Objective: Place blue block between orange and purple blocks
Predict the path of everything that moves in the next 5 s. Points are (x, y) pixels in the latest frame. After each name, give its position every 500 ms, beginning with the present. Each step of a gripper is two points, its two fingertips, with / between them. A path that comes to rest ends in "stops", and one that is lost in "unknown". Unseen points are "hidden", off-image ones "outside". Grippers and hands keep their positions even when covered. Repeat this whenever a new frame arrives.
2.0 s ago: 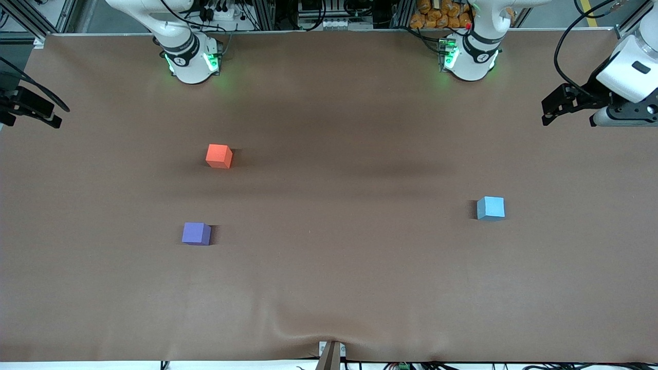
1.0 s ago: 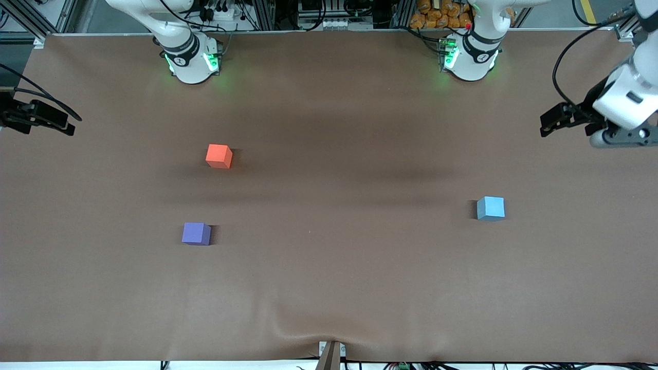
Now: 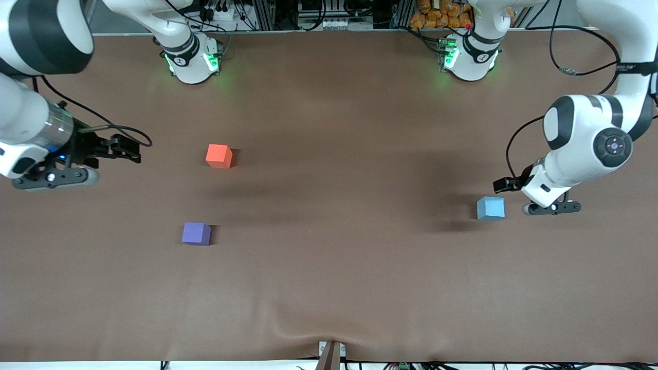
blue block: (490, 209) (490, 209) (490, 209) (491, 209) (491, 210) (489, 211) (459, 216) (397, 212) hidden hidden hidden
robot's left gripper: (497, 191)/(527, 189) (487, 196)/(514, 194) (485, 205)/(512, 203) (481, 206)/(508, 204) (484, 205)/(501, 204) (483, 207)/(498, 206) (452, 212)/(467, 211) (385, 209)/(399, 205) (331, 200)/(345, 196) (294, 183)/(309, 181) (286, 184)/(310, 181)
robot's right gripper: (100, 164)/(138, 159) (110, 178)/(148, 173) (125, 180)/(162, 173) (101, 182)/(139, 178) (104, 178)/(142, 173) (106, 176)/(143, 171) (108, 175)/(145, 170) (113, 176)/(150, 171) (129, 178)/(165, 172) (168, 190)/(202, 182) (172, 202)/(205, 195)

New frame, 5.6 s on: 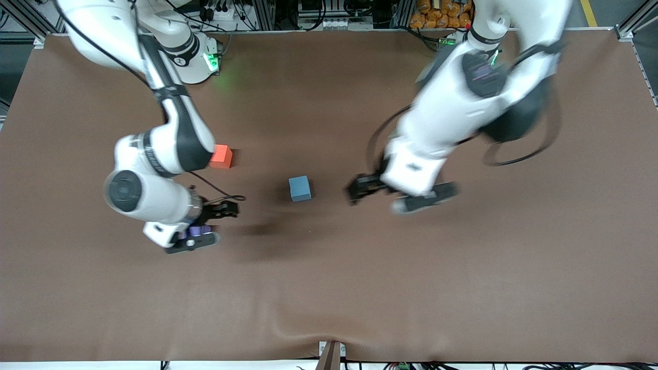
blue block: (299, 188) (299, 188) (299, 188) (299, 188) (295, 191) (256, 199) (210, 198) (207, 193) stops
robot's left gripper: (355, 201)/(388, 190) (477, 182)/(512, 173) (543, 165)/(583, 159) (551, 152)/(592, 148) (563, 141)/(605, 138) (557, 130)/(598, 129) (560, 129)/(602, 129) (588, 127)/(632, 126) (600, 131)/(643, 130) (600, 132)/(643, 131) (583, 134)/(625, 132)
robot's right gripper: (205, 221)/(235, 214) (277, 206)/(303, 194) (288, 189)/(313, 177) (288, 193)/(312, 183) (291, 195)/(306, 190) (246, 200)/(261, 200) (199, 201)/(214, 201) (197, 195)/(212, 194) (197, 192)/(216, 192) (157, 198)/(187, 198) (72, 162)/(109, 163)

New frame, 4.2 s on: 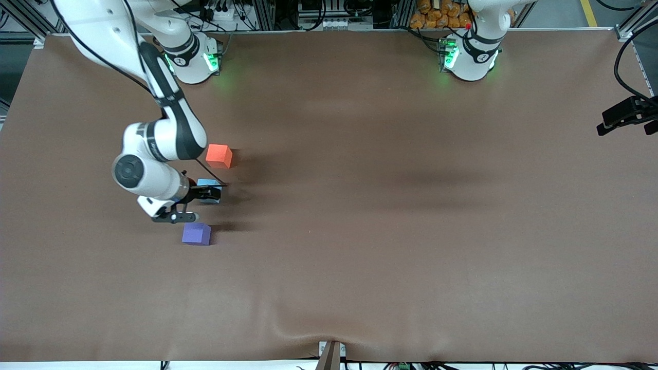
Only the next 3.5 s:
robot's left gripper: (600, 132)/(644, 131) (597, 133)/(640, 131) (570, 135)/(612, 132) (559, 134)/(601, 133) (560, 133)/(603, 131) (547, 130)/(590, 131) (539, 126)/(582, 128) (540, 121)/(583, 123)
robot's right gripper: (190, 197)/(216, 196) (111, 188)/(144, 188) (57, 147)/(95, 148) (35, 125)/(73, 126) (29, 121)/(69, 123) (19, 119)/(61, 122) stops

